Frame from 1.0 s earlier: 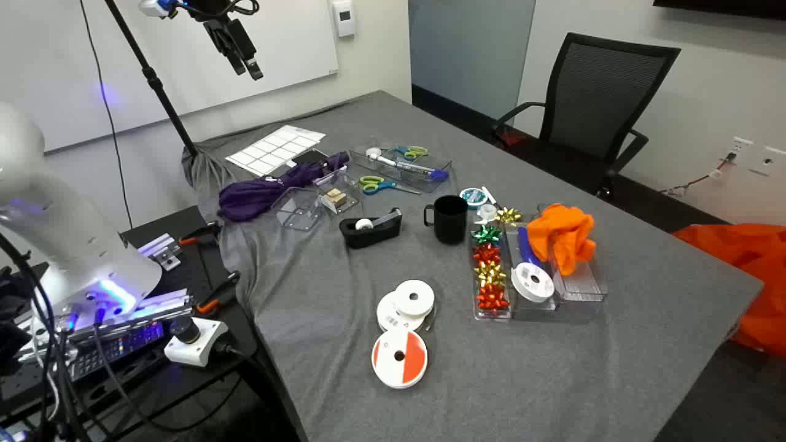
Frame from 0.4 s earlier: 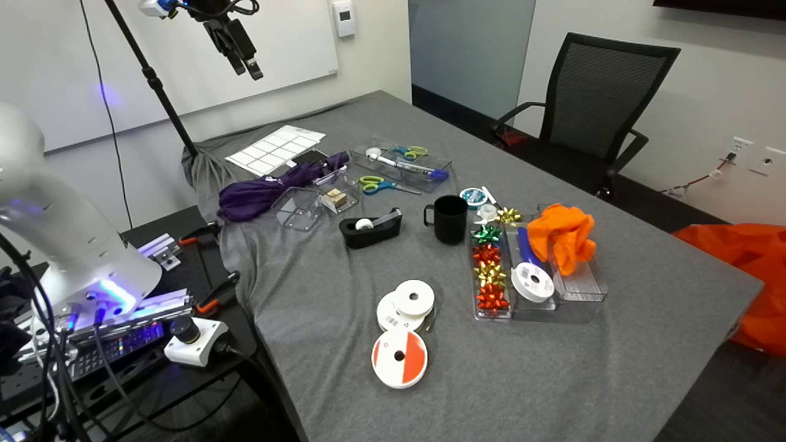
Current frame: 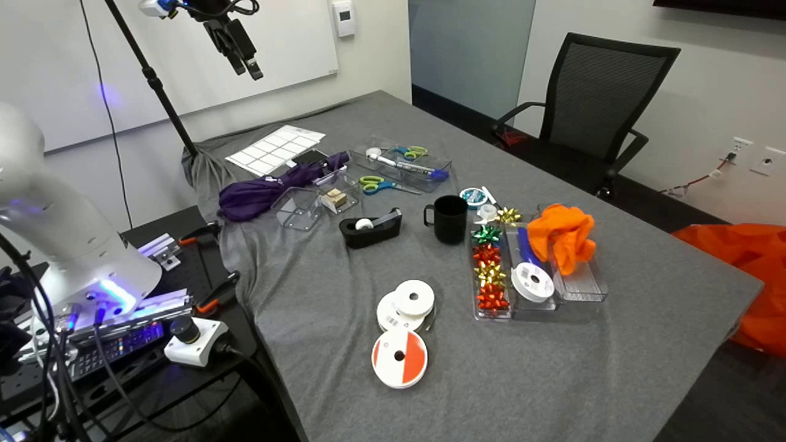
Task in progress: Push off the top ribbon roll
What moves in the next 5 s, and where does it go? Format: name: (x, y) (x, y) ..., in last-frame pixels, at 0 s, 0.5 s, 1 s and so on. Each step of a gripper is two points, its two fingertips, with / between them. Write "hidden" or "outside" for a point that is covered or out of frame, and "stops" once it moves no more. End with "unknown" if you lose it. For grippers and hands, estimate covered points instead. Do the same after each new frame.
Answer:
gripper: (259, 75)/(243, 71) (262, 76)/(247, 73) (285, 94)/(274, 92) (303, 125)/(295, 117) (305, 127)/(296, 118) (331, 152)/(324, 140) (370, 184)/(370, 171) (393, 214)/(393, 199) (394, 210)/(393, 196) (399, 234)/(396, 217) (403, 281)/(401, 258)

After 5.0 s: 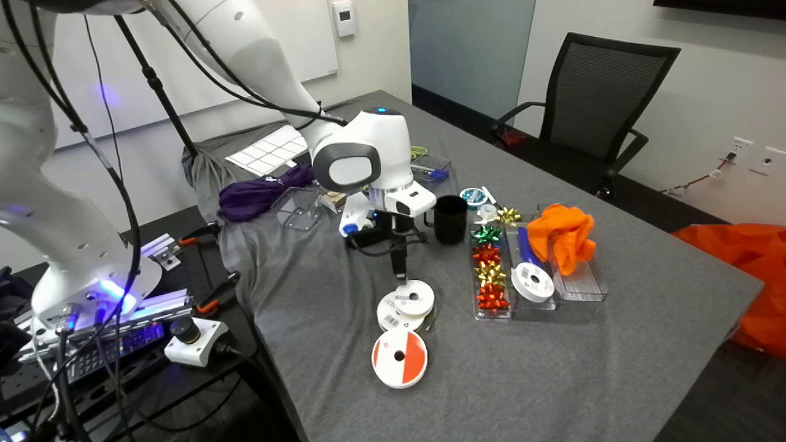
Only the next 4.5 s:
small white ribbon roll: (414, 298) (423, 299) (432, 300) (439, 300) (445, 300) (450, 306) (452, 311) stops
gripper: (403, 281)/(401, 258) (417, 286)/(414, 264) (421, 298)/(418, 276) (425, 307)/(421, 287) (428, 309)/(425, 294) (430, 304)/(429, 300) (430, 302)/(430, 302) (431, 306)/(429, 299) (434, 302)/(425, 285) (433, 281)/(413, 260)

